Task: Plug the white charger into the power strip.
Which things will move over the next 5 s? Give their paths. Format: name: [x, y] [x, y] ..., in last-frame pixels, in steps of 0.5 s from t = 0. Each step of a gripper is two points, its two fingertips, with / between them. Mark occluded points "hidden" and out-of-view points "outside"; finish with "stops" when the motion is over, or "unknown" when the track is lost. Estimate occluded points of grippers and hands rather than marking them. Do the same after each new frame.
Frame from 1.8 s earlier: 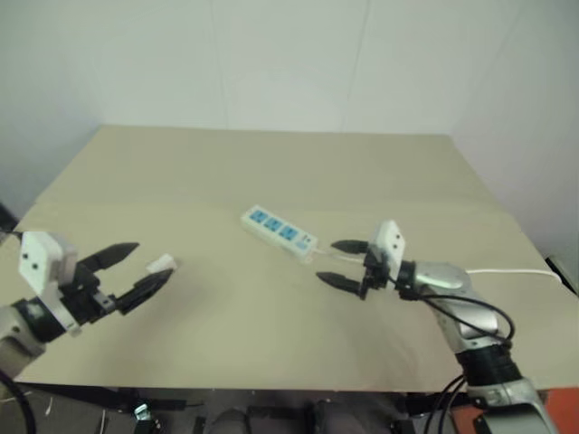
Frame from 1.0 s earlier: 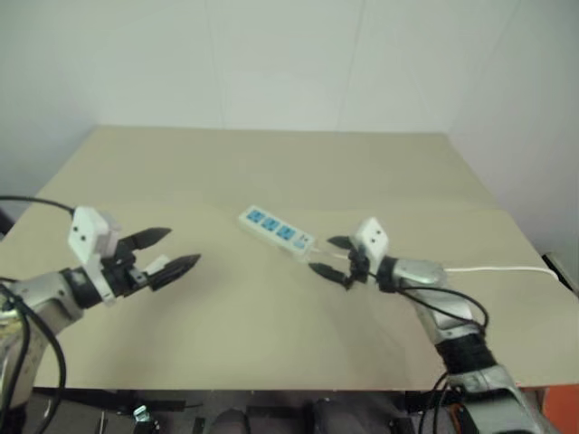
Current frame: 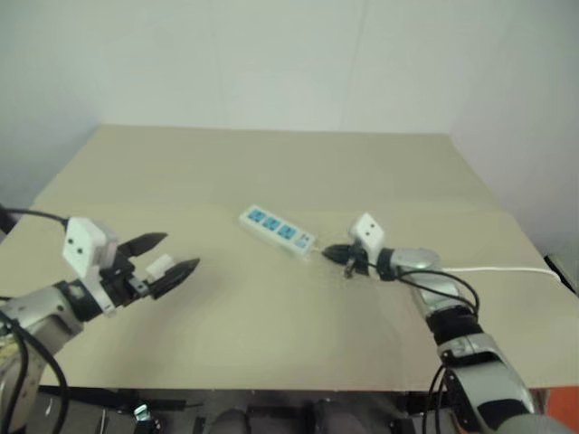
white power strip with blue sockets: [278, 231] [278, 238] [277, 254] [278, 276] [281, 278] [274, 278] [267, 278] [266, 279] [269, 281] [261, 280] [256, 274]
white charger: [161, 267] [156, 270] [155, 271] [157, 270] [157, 271] [155, 272] [153, 273] [152, 273] [152, 273] [147, 275] [144, 277]
left gripper: [168, 234]/[200, 259] [169, 239]/[201, 263] [170, 242]/[202, 267] [171, 242]/[203, 267] [173, 242]/[204, 268] [175, 243]/[205, 270] [177, 244]/[206, 271] [178, 246]/[206, 274] [178, 249]/[206, 277] [173, 252]/[201, 280] [159, 250]/[182, 282]
right gripper: [323, 250]/[321, 253] [322, 260]/[320, 264] [324, 273]/[320, 282] [327, 279]/[320, 300] [322, 269]/[310, 301] [310, 270]/[297, 301] [298, 270]/[285, 300] [295, 273]/[281, 303] [298, 278]/[282, 307] [289, 272]/[276, 302] [284, 264]/[272, 293]

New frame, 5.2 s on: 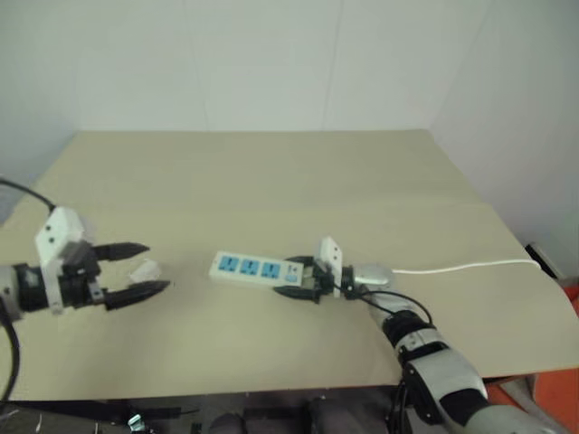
white power strip with blue sockets: [256, 270] [253, 272] [249, 275] [245, 277] [245, 277] [244, 278] [244, 278] [244, 278] [243, 281] stops
white charger: [144, 277] [144, 276] [144, 275] [142, 275] [141, 276] [140, 277] [140, 277] [163, 241] [227, 212] [256, 254] [262, 268]
left gripper: [150, 248]/[170, 282] [132, 226]/[139, 263] [138, 236]/[140, 268] [146, 245]/[150, 273] [145, 248]/[152, 276] [145, 250]/[155, 279] [145, 262]/[156, 283] [167, 232]/[176, 244] [235, 199]/[242, 213] [263, 243]/[270, 257] [269, 257]/[275, 272]
right gripper: [282, 260]/[271, 288] [280, 259]/[270, 289] [276, 259]/[268, 289] [273, 260]/[265, 290] [272, 260]/[264, 291] [271, 260]/[263, 291] [271, 260]/[263, 291] [272, 260]/[264, 292] [271, 264]/[263, 295] stops

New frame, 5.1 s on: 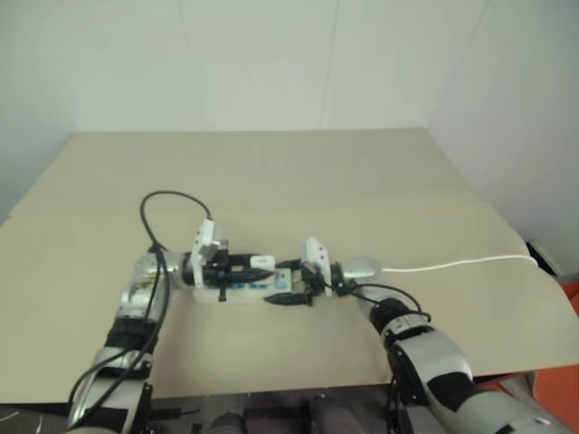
white charger: [262, 269] [259, 274] [258, 272] [260, 273] [259, 275] [258, 278] [257, 281] [256, 284] [256, 285] [258, 286] [262, 287]
left gripper: [269, 259]/[275, 273] [267, 262]/[272, 277] [265, 259]/[271, 276] [267, 260]/[272, 276] [266, 263]/[272, 279] [265, 266]/[270, 282] [264, 269]/[269, 285] [264, 271]/[268, 288] [257, 273]/[260, 296] [241, 273]/[237, 309] [213, 268]/[208, 310]
right gripper: [271, 267]/[263, 299] [271, 267]/[263, 299] [272, 267]/[264, 299] [272, 267]/[265, 299] [272, 267]/[264, 300] [271, 268]/[263, 301] [271, 269]/[263, 302] [271, 271]/[263, 303] [271, 273]/[264, 305] [271, 274]/[265, 308] [284, 273]/[279, 310]

